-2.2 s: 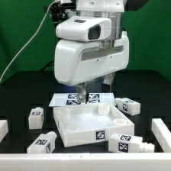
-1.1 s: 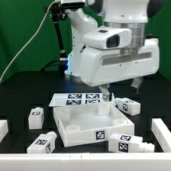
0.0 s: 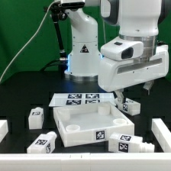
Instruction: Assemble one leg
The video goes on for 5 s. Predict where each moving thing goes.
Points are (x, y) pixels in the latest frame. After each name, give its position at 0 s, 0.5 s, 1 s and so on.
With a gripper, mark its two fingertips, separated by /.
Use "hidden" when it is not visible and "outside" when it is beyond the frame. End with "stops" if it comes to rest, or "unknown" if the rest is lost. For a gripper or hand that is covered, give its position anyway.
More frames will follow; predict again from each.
white table leg with markers: (128, 106) (128, 106) (128, 106) (128, 106) (128, 106) (128, 106) (128, 106) (128, 94) (128, 80) (116, 72) (108, 72)
gripper: (124, 102)/(143, 96) (126, 100)/(144, 94) (125, 96)/(144, 92) (123, 98)/(142, 94) (123, 106)/(142, 102) (122, 109)/(140, 105) (127, 108)/(136, 106) (126, 85)/(134, 83) (126, 81)/(135, 79) (109, 70)/(119, 68) (102, 69)/(112, 68)

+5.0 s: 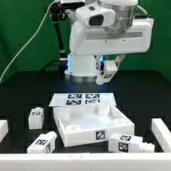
white table leg with markers: (108, 72) (112, 74) (115, 77) (121, 95) (122, 95) (123, 100) (123, 104) (125, 107) stops
gripper: (102, 69)/(112, 68) (105, 70)/(116, 69) (109, 71)/(120, 70) (114, 88)/(126, 87) (115, 89)/(128, 88) (117, 93)/(129, 92) (118, 98)/(129, 96) (119, 102)/(130, 100) (117, 102)/(134, 100) (111, 88)/(139, 85) (115, 90)/(142, 86)

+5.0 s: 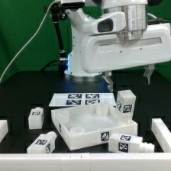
white table leg with markers: (126, 108) (126, 108) (126, 108) (126, 108) (126, 108) (125, 108) (124, 107) (122, 106) (124, 106) (126, 106) (127, 106)
white square tabletop: (93, 125) (93, 125) (93, 125) (93, 125) (93, 125) (94, 125) (93, 125) (92, 125) (95, 125) (98, 124) (99, 124)
gripper: (115, 90)/(142, 86) (115, 101)/(143, 96) (116, 101)/(143, 94) (114, 100)/(141, 93) (113, 101)/(137, 95) (119, 100)/(130, 97) (117, 98)/(130, 97) (116, 96)/(127, 97) (125, 95)/(132, 97) (120, 95)/(139, 97) (116, 97)/(143, 96)

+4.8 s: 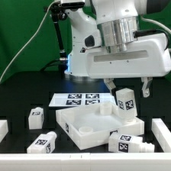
white table leg with markers: (127, 106) (127, 106) (127, 106) (127, 106) (132, 108) (137, 109) (141, 110) stops
white square tabletop: (99, 124) (99, 124) (99, 124) (99, 124) (107, 124) (113, 123) (118, 123) stops
gripper: (117, 96)/(142, 96) (113, 98)/(142, 95) (114, 100)/(138, 95) (120, 99)/(132, 96) (125, 99)/(137, 99) (134, 101)/(143, 102) (130, 100)/(148, 102) (128, 101)/(158, 98) (128, 102)/(158, 97) (128, 103)/(157, 98) (136, 102)/(148, 99)

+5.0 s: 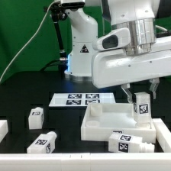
white table leg with markers: (142, 110) (144, 111) (146, 113) (146, 113) (147, 113) (147, 114) (147, 114) (146, 114) (147, 114) stops
white square tabletop: (118, 123) (119, 125) (121, 126) stops
gripper: (136, 102)/(148, 99) (137, 103)/(150, 102) (140, 103)/(150, 105) (139, 103)/(152, 106) (132, 105)/(161, 104) (131, 106)/(162, 102) (138, 105)/(166, 101) (136, 106)/(153, 104) (139, 106)/(152, 104) (142, 105)/(155, 106) (148, 103)/(157, 107)

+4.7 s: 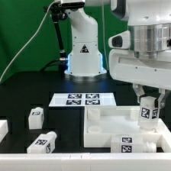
gripper: (146, 104)/(157, 107) (147, 103)/(158, 107) (134, 103)/(164, 106) (133, 105)/(164, 104) (133, 111)/(159, 105) (140, 109)/(152, 107) (141, 109)/(154, 108) (143, 108)/(156, 110) (144, 108)/(156, 113) (135, 108)/(164, 112) (133, 110)/(165, 110)

